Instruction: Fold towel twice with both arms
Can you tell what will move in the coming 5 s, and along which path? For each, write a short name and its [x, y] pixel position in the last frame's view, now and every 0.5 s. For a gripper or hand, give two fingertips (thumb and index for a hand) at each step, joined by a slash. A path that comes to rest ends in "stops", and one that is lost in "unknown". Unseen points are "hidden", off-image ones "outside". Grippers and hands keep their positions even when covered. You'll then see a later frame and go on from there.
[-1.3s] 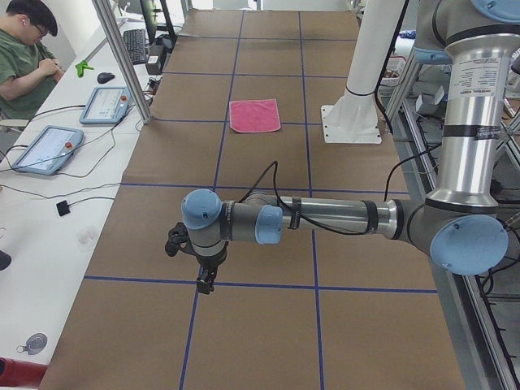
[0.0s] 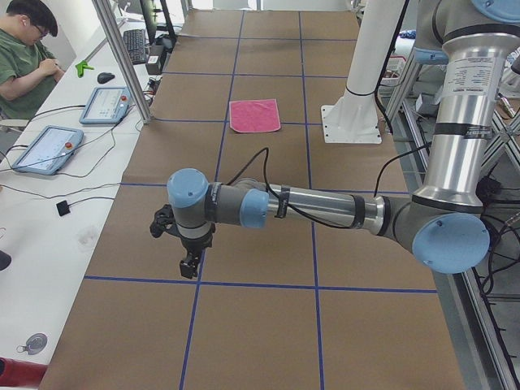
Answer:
robot's left gripper: [173, 233]/[188, 210] [204, 151]/[212, 132] [242, 130]/[241, 111] [264, 125]/[259, 109] [274, 127]/[269, 112] [275, 129]/[271, 115] [278, 130]/[274, 119] [279, 130]/[276, 121] stops
robot's right gripper: [245, 3]/outside [239, 10]/[240, 4] [239, 20]/[239, 15] [238, 31]/[240, 27] [239, 44]/[242, 41] stops

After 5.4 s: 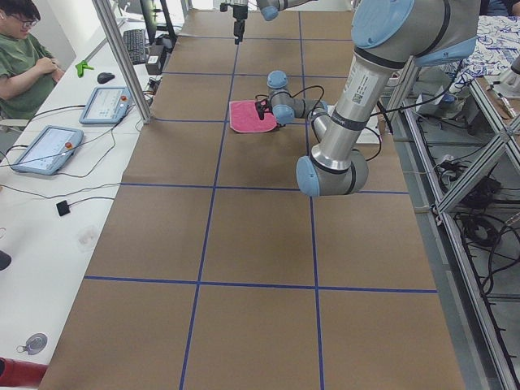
hand on the left: [53, 60]/[57, 66] [61, 59]/[66, 65] [68, 57]/[76, 64] [73, 58]/[81, 65] [76, 61]/[83, 67] [78, 64]/[85, 69] stops
hand on the right: [54, 63]/[50, 59] [57, 71]/[57, 72] [60, 80]/[63, 85] [62, 84]/[67, 91] [64, 84]/[68, 91] stops
robot's right gripper: [239, 45]/[242, 43] [240, 47]/[244, 45] [249, 68]/[254, 65] [257, 88]/[262, 83] [261, 98]/[266, 92] [264, 100]/[269, 95] [266, 100]/[271, 95] [269, 101]/[273, 97] stops

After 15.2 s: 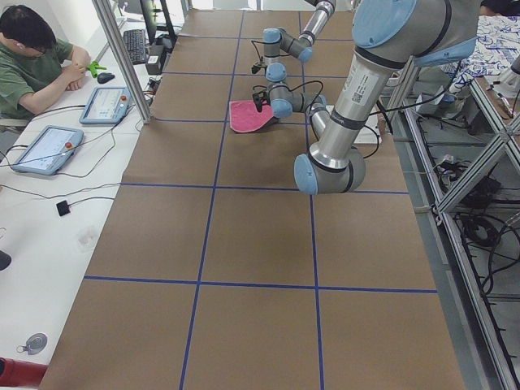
robot's left gripper: [277, 116]/[277, 116] [275, 115]/[275, 114] [276, 113]/[276, 113] [271, 111]/[271, 111] [260, 113]/[260, 113] [253, 118]/[253, 118] [251, 118]/[251, 118] [249, 120]/[249, 120] [245, 121]/[245, 121] stops
robot's right gripper: [274, 102]/[274, 101] [274, 99]/[274, 98] [277, 94]/[277, 94] [275, 93]/[275, 93] [264, 92]/[264, 92] [255, 95]/[255, 95] [251, 96]/[251, 95] [249, 97]/[250, 97] stops

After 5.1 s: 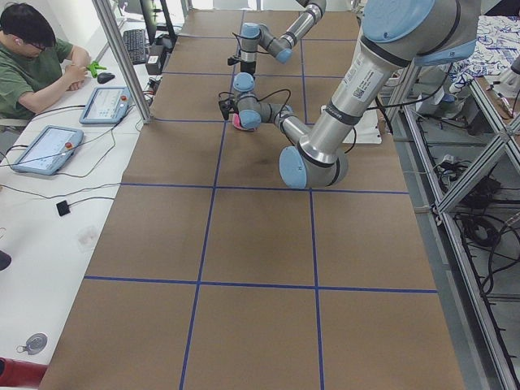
robot's left gripper: [243, 123]/[242, 123] [242, 123]/[242, 122] [243, 123]/[241, 118] [243, 124]/[238, 109] [240, 119]/[234, 103] [229, 112]/[223, 95] [226, 111]/[219, 94] [225, 112]/[218, 94] [224, 112]/[218, 95] stops
robot's right gripper: [247, 97]/[247, 97] [246, 97]/[247, 97] [242, 97]/[249, 93] [238, 92]/[247, 88] [239, 90]/[248, 86] [244, 93]/[253, 89] [251, 99]/[259, 93] [253, 100]/[257, 97] [254, 98]/[254, 98] [250, 90]/[250, 90] [249, 86]/[249, 86]

